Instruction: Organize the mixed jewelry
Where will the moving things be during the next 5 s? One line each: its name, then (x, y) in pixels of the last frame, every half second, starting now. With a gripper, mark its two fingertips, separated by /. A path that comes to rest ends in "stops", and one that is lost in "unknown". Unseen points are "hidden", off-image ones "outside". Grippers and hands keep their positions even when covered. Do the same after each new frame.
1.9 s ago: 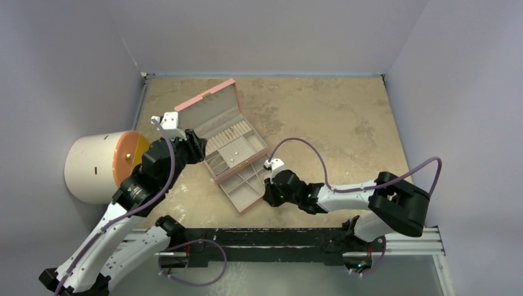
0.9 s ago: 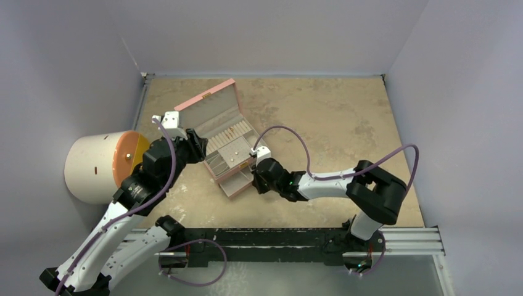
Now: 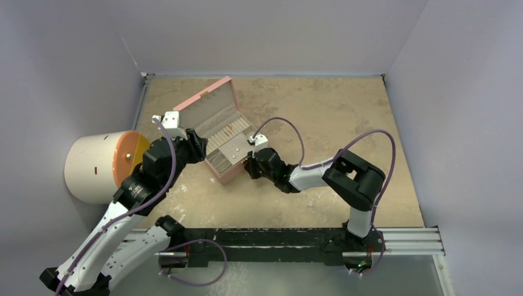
pink jewelry box: (220, 132) (219, 130) (219, 129) (219, 129) (219, 129) (219, 129) (221, 131) (226, 138) (229, 143) stops
robot's left gripper: (196, 139)/(206, 139) (195, 139)/(206, 138) (195, 139)/(206, 138) (185, 119)/(195, 117) (180, 97)/(190, 93) (169, 89)/(179, 84) (179, 96)/(187, 93) (188, 118)/(196, 114) (193, 137)/(202, 134) (194, 146)/(203, 142) (194, 151)/(204, 147)
robot's right gripper: (246, 165)/(246, 165) (241, 163)/(246, 160) (243, 159)/(249, 156) (253, 161)/(259, 157) (264, 171)/(267, 169) (266, 172)/(269, 170) (266, 173)/(270, 170) (263, 177)/(266, 175) (264, 169)/(269, 167) (246, 144)/(251, 141) (238, 144)/(239, 143)

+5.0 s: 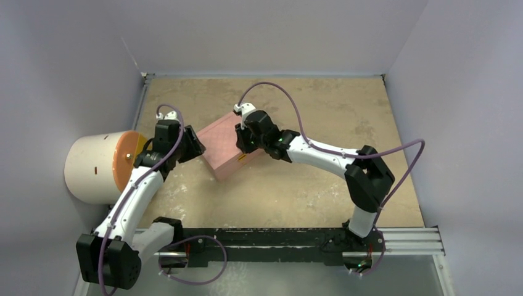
robot's left gripper: (195, 152)/(204, 148) (195, 149)/(205, 146) (196, 150)/(206, 146) (201, 151)/(210, 148) (223, 150)/(224, 150) (230, 144)/(231, 144) (232, 149)/(233, 149) (231, 149)/(232, 149) (231, 150)/(231, 150) stops

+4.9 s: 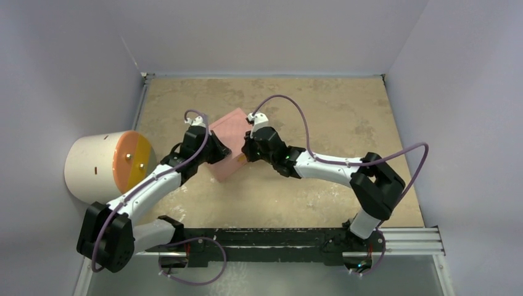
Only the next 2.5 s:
robot's left gripper: (229, 152)/(230, 151) (217, 136)/(225, 134) (194, 119)/(213, 115) (189, 124)/(210, 119) (191, 132)/(211, 129) (191, 133)/(210, 133)
robot's right gripper: (243, 150)/(243, 150) (253, 145)/(258, 143) (278, 131)/(302, 126) (312, 138)/(336, 139) (325, 144)/(348, 148) (323, 147)/(346, 148)

